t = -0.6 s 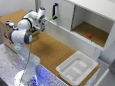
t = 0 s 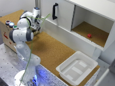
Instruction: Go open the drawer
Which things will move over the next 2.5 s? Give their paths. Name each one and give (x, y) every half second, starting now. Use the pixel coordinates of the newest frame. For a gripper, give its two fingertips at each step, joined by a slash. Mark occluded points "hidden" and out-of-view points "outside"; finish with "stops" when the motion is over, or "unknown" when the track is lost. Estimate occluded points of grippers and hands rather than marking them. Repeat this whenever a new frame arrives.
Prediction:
gripper: (38, 30)/(32, 27) (37, 30)/(32, 27) (36, 30)/(31, 27) (34, 31)/(30, 28) (35, 34)/(31, 30) (36, 34)/(31, 30)

